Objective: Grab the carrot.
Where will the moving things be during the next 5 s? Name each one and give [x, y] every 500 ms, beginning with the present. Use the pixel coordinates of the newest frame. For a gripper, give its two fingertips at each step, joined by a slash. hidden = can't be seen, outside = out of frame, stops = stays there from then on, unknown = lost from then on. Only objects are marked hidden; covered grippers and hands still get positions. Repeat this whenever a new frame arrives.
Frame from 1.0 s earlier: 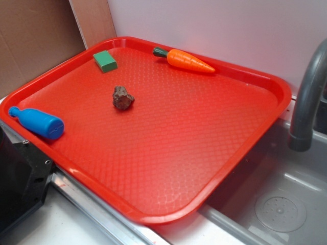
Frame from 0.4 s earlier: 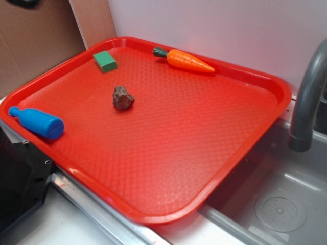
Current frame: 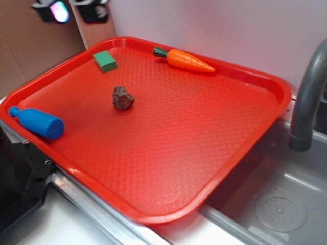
orange toy carrot: [183, 60] [183, 60] [183, 60] [183, 60] [178, 59] [172, 57] [172, 57] [169, 59] [154, 69] [153, 70] [156, 70]
robot's right gripper: [71, 24]/[104, 22] [127, 34]/[161, 32] [148, 40]/[182, 40] [158, 48]/[191, 48] [156, 60]/[190, 57] [133, 50]/[167, 42] [135, 44]/[168, 38] [146, 45]/[177, 42] [151, 58]/[183, 51] [149, 62]/[173, 52] [155, 56]/[171, 52]

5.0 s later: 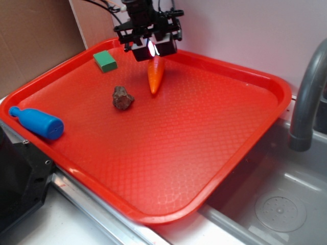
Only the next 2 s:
orange toy carrot: [156, 70] [162, 69] [163, 69] [164, 71] [125, 48]
robot's right gripper: [155, 56]/[171, 52] [151, 65]/[183, 60] [154, 71]/[183, 67] [159, 74]/[182, 70] [126, 43]/[148, 41]

